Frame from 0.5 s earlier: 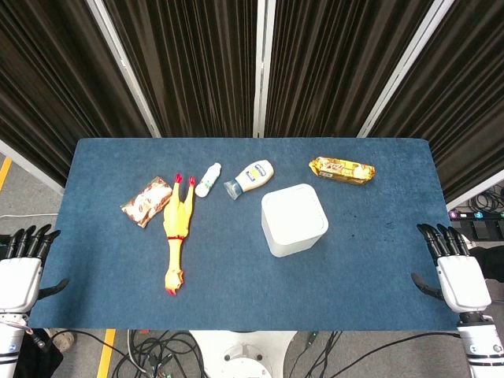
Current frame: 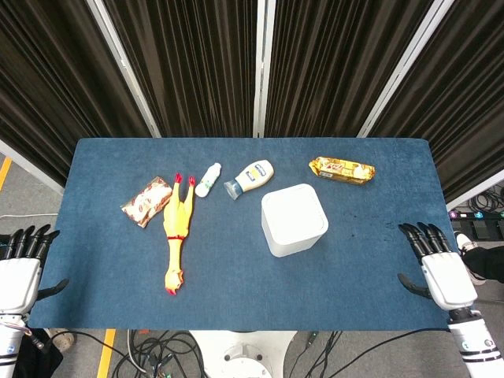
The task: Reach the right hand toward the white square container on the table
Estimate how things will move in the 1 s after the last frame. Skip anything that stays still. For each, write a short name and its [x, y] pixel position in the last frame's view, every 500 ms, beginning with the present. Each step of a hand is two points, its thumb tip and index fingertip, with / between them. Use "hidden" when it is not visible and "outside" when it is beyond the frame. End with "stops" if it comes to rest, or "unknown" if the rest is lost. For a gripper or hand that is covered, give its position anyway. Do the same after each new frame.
right robot hand: [398, 274]/[399, 225] [336, 254]/[320, 223] [306, 250]/[291, 228]

